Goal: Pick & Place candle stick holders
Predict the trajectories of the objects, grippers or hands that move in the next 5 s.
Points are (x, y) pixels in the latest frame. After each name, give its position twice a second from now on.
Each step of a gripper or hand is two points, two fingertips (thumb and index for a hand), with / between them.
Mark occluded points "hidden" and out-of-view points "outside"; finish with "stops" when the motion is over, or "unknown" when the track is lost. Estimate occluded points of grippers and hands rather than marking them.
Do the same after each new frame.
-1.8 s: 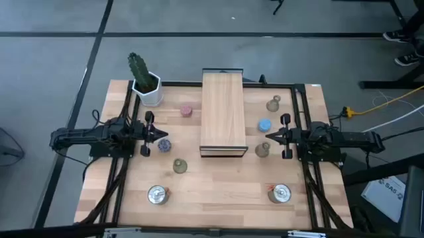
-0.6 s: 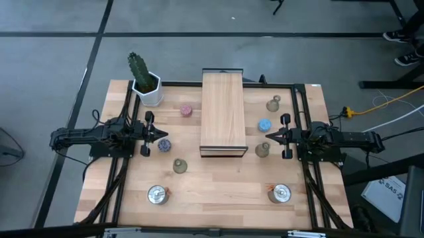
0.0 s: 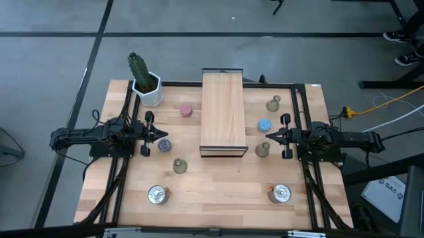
robot's right gripper: (266, 136)/(266, 136) (267, 135)/(267, 135) (267, 134)/(267, 134) (273, 128)/(273, 128) (281, 123)/(281, 122) (280, 119)/(280, 119) (280, 112)/(280, 112) (278, 112)/(278, 112) stops

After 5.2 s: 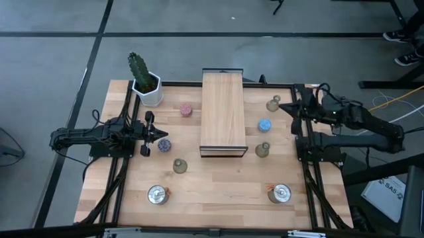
robot's right gripper: (279, 105)/(279, 105) (282, 99)/(282, 99) (281, 99)/(281, 99) (285, 98)/(285, 98) (284, 100)/(284, 100) (278, 101)/(282, 99) (274, 101)/(282, 97) (273, 100)/(283, 96) (272, 100)/(282, 96) stops

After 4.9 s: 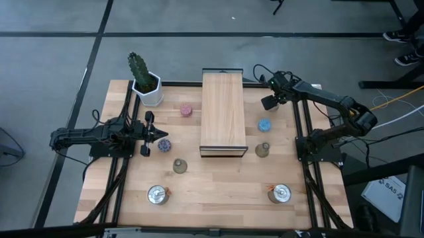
green glass candlestick holder: (273, 104) (273, 104) (273, 103) (274, 100) (276, 93) (277, 87) (271, 86) (257, 85) (245, 83) (238, 81) (234, 80)
robot's right gripper: (271, 100)/(279, 97) (272, 100)/(279, 98) (272, 100)/(279, 98) (274, 98)/(280, 95) (274, 87)/(281, 84) (277, 81)/(284, 77) (272, 82)/(278, 77) (257, 80)/(262, 75) (244, 80)/(248, 74) (236, 80)/(241, 74) (233, 77)/(237, 72)

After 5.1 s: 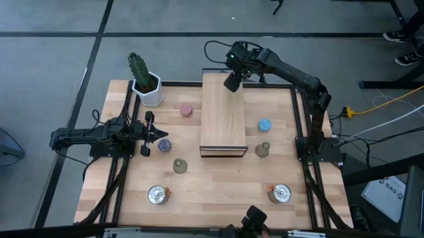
robot's right gripper: (232, 77)/(237, 72) (232, 76)/(237, 70) (231, 75)/(236, 69) (228, 74)/(234, 67) (230, 70)/(237, 62) (237, 75)/(243, 66) (242, 79)/(248, 70) (242, 83)/(247, 74) (241, 88)/(247, 79) (244, 89)/(248, 81) (243, 85)/(244, 81)

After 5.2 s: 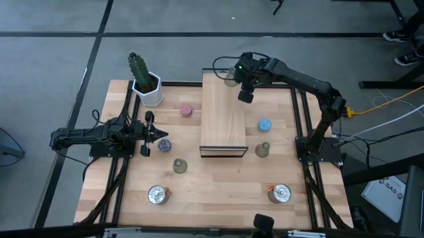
green glass candlestick holder: (231, 78) (231, 78) (231, 78) (230, 78) (227, 77) (223, 76) (220, 75) (217, 75) stops
human hand: outside outside outside (262, 236)/(266, 227) (257, 235)/(260, 224) (252, 233)/(255, 221) (248, 232)/(250, 220) (245, 231)/(248, 219) (247, 233)/(250, 223) (253, 237)/(257, 231) outside
robot's right gripper: (244, 86)/(246, 82) (242, 84)/(243, 82) (241, 84)/(241, 83) (239, 81)/(239, 80) (233, 78)/(233, 77) (229, 75)/(230, 74) (225, 74)/(226, 72) (221, 72)/(221, 71) (220, 72)/(221, 71) (226, 77)/(227, 76) (237, 91)/(237, 90)

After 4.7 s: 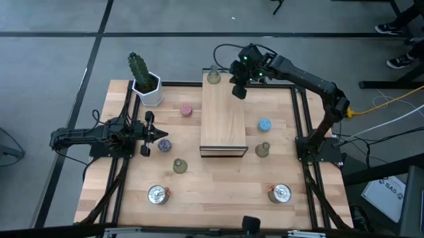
robot's right gripper: (230, 82)/(230, 81) (244, 96)/(244, 95) (254, 114)/(254, 113) (263, 129)/(263, 127) (268, 141)/(267, 138) (270, 149)/(267, 142) (270, 149)/(267, 139) (269, 152)/(266, 138) (267, 153)/(264, 140) stops

